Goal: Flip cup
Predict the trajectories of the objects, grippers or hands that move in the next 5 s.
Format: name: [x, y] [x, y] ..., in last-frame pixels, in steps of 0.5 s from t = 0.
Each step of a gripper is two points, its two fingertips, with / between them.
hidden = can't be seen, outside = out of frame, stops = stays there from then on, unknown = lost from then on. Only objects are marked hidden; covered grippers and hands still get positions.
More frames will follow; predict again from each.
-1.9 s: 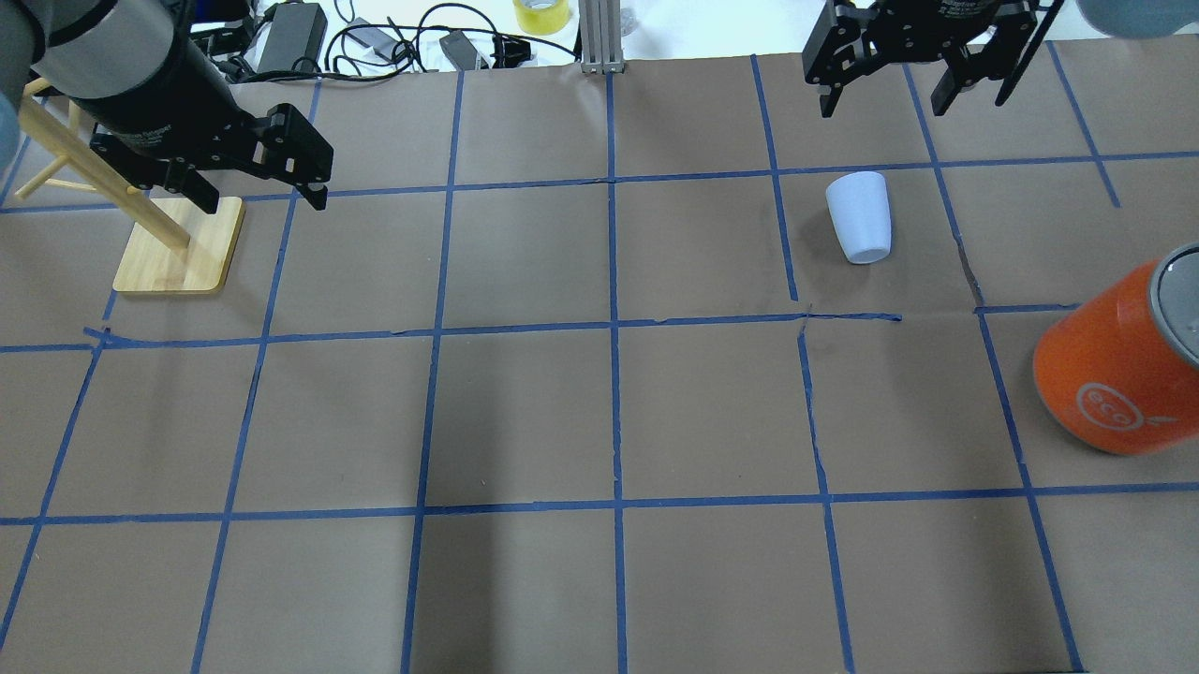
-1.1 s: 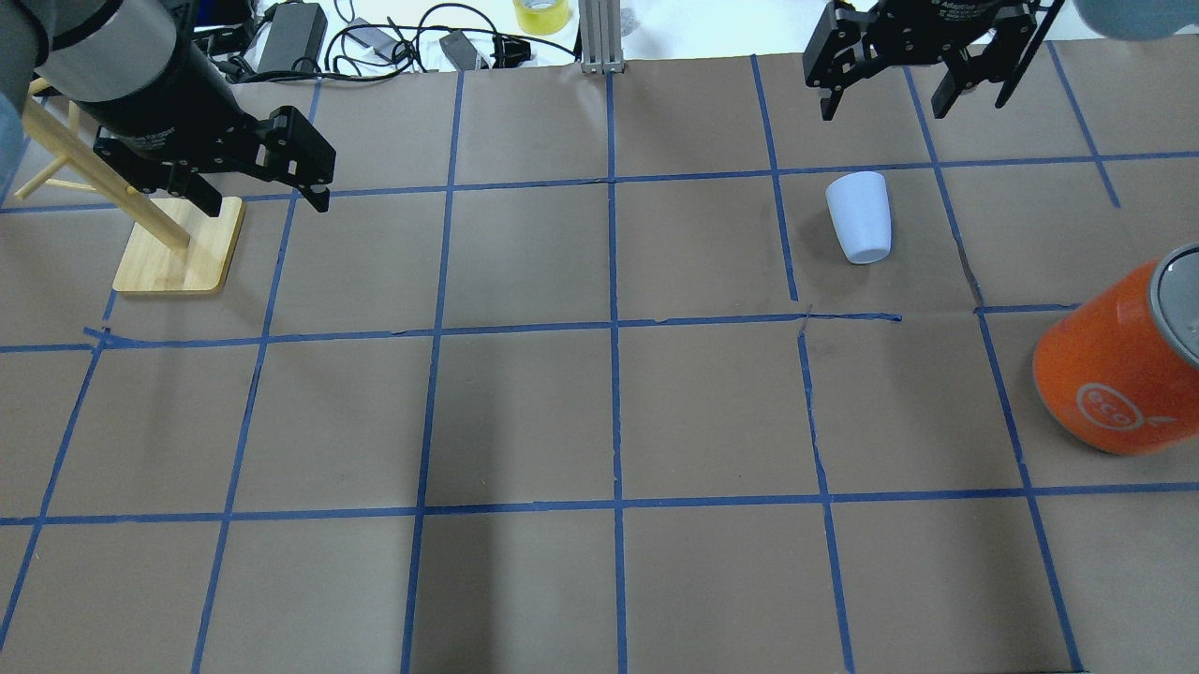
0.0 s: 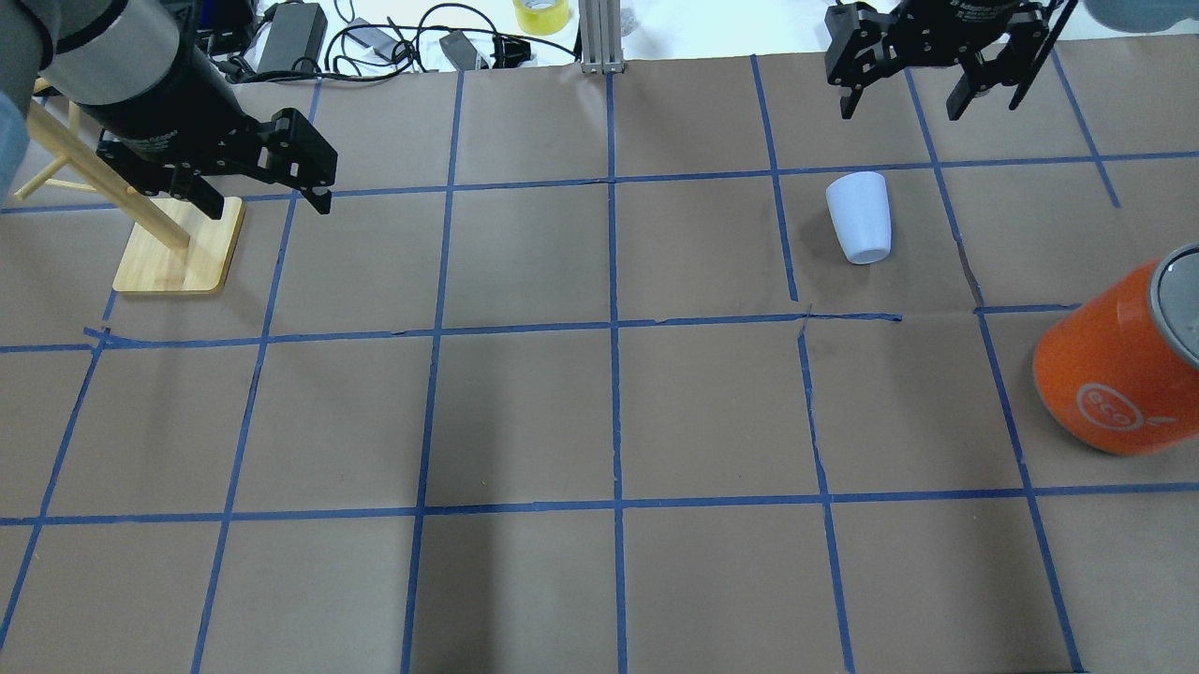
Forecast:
pale blue cup: [860, 215] [860, 215] [861, 216] [862, 217] [861, 215] [854, 197] [751, 188] [644, 210] [591, 257] [581, 278] [577, 288]
robot's right gripper: [849, 109]/[947, 111] [846, 142]/[925, 141] [827, 193]/[895, 190] [836, 211]/[899, 210] [835, 213]/[892, 213] [827, 195]/[879, 190] [737, 196]/[778, 167] [632, 236]/[642, 185] [585, 278]/[577, 226] [581, 300]/[570, 251] [581, 310]/[568, 251]

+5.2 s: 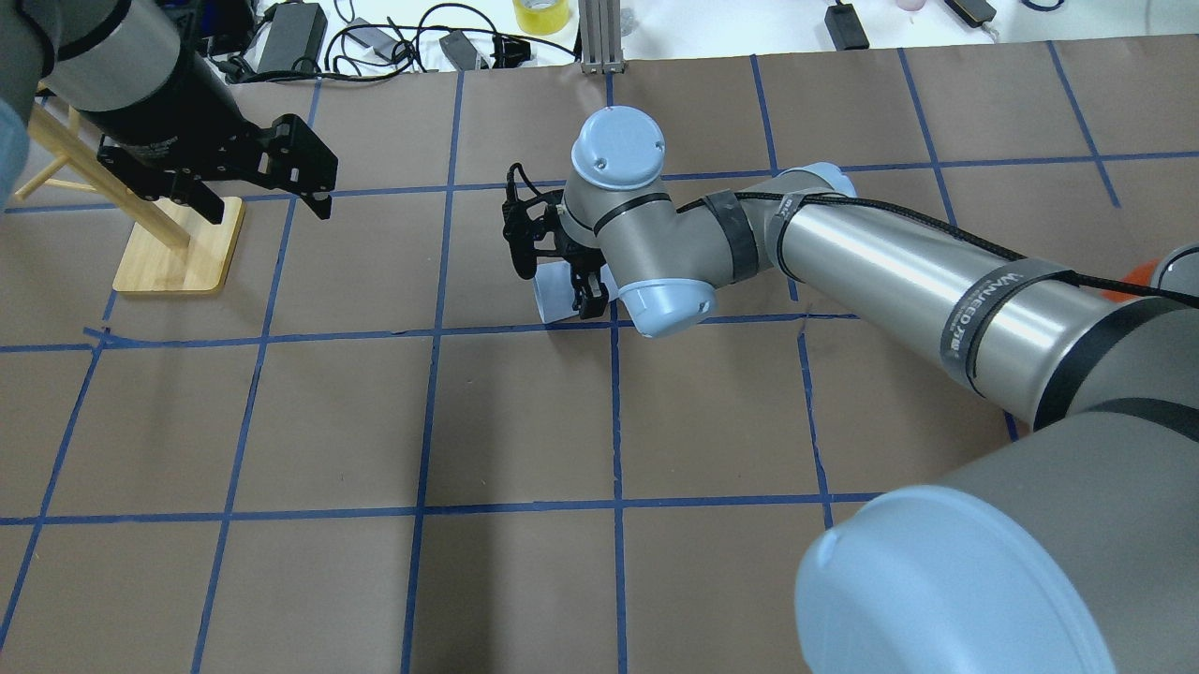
robot's left gripper: [226, 216]/[324, 210] [230, 224]/[327, 218] [281, 252]/[369, 242] [355, 252]/[428, 235] [426, 266]/[485, 243] [479, 285]/[528, 255] [501, 300]/[545, 271] [519, 296]/[556, 267] [523, 288]/[558, 254] [537, 294]/[572, 256] [546, 285]/[573, 255]
robot's right gripper: [582, 303]/[569, 243] [602, 273]/[599, 205] [682, 223]/[703, 152] [769, 186]/[829, 119] [782, 204]/[876, 172] [782, 207]/[885, 198] [786, 196]/[890, 193] [843, 167]/[949, 171] [863, 164]/[969, 170] stops

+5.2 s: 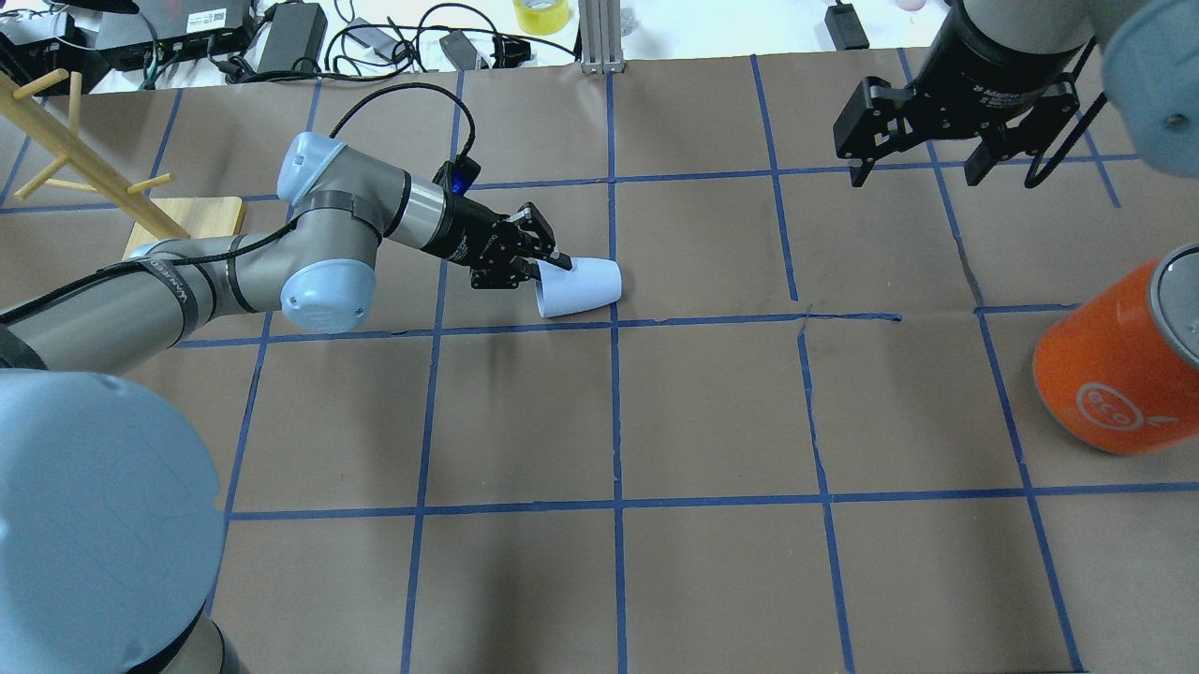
pale blue cup: [579, 286] [580, 274] [553, 275] [530, 279] [530, 279] [530, 279] [533, 281] [534, 281] [536, 279] [539, 276] [516, 269]
robot's left gripper: [552, 280]/[571, 259] [570, 254]/[575, 248] [574, 219]/[576, 217] [553, 228]/[562, 218] [469, 248]/[513, 218] [473, 267]/[517, 232] [496, 273]/[537, 234] [503, 275]/[544, 238] [510, 276]/[546, 242] [525, 268]/[544, 250] [533, 252]/[537, 248]
robot's right gripper: [860, 176]/[965, 176] [856, 182]/[960, 179] [852, 182]/[955, 179] [822, 181]/[924, 177] [810, 177]/[911, 172] [811, 180]/[913, 175] [817, 185]/[919, 179] stops

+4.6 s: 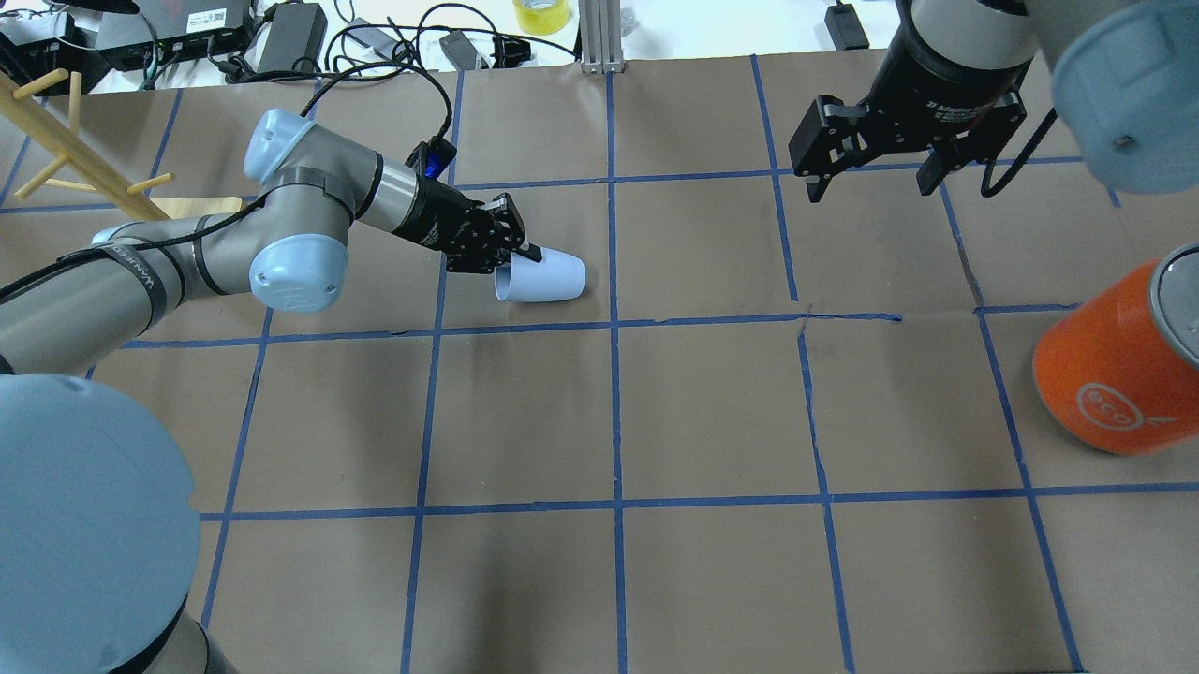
pale blue cup: [540, 275] [511, 268] [482, 260] [394, 239] [341, 220] stops
robot's left gripper: [530, 265]/[542, 253] [532, 248]/[536, 244] [502, 240]/[506, 236] [407, 231]/[413, 230] [362, 214]/[368, 214] [362, 209]/[368, 210] [359, 218]/[379, 220] [329, 194]/[379, 199] [294, 169]/[361, 176] [254, 164]/[329, 172] [249, 164]/[330, 172]

